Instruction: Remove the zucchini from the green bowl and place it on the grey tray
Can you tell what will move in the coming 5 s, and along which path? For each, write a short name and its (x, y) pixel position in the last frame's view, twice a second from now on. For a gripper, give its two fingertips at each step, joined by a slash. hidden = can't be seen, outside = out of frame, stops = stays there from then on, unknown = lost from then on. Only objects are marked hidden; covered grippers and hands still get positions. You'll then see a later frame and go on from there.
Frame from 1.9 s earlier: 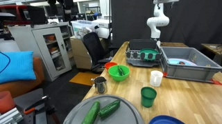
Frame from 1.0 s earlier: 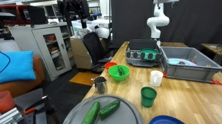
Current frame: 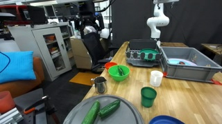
gripper: (99, 38)/(85, 38) (109, 40)/(95, 43) (119, 49)/(106, 51) (119, 51)/(107, 52) (121, 49)/(108, 53) (121, 56)/(109, 59) (122, 63)/(110, 66) (123, 63)/(112, 66) (121, 66)/(110, 69) (126, 69)/(115, 71) (125, 72)/(115, 74)

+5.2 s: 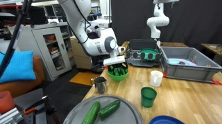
small dark green zucchini: (120, 71) (119, 71) (122, 70) (123, 69) (123, 67) (123, 61) (125, 58) (125, 58) (125, 58) (124, 61) (124, 65)
gripper: (125, 73)/(115, 74) (123, 74)/(118, 75) (124, 74)/(121, 74) (126, 71)/(123, 72) (125, 66)/(122, 67) (124, 60)/(121, 60) (128, 57)/(124, 58) (128, 57)/(125, 58) (129, 57)/(125, 58) (128, 59)/(124, 60) (128, 64)/(124, 65)

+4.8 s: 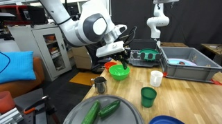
small dark green zucchini: (124, 63) (124, 67) (124, 67) (120, 72) (117, 78) (117, 79) (121, 87) (116, 109) (108, 116) (112, 118) (115, 120)
gripper: (128, 62)/(124, 63) (129, 65)/(125, 66) (128, 65)/(124, 66) (125, 70)/(121, 70) (121, 76)/(117, 76) (120, 75)/(116, 76) (125, 83)/(120, 83) (121, 105)/(116, 104) (114, 113)/(110, 111) (117, 115)/(113, 112) (120, 116)/(112, 110)

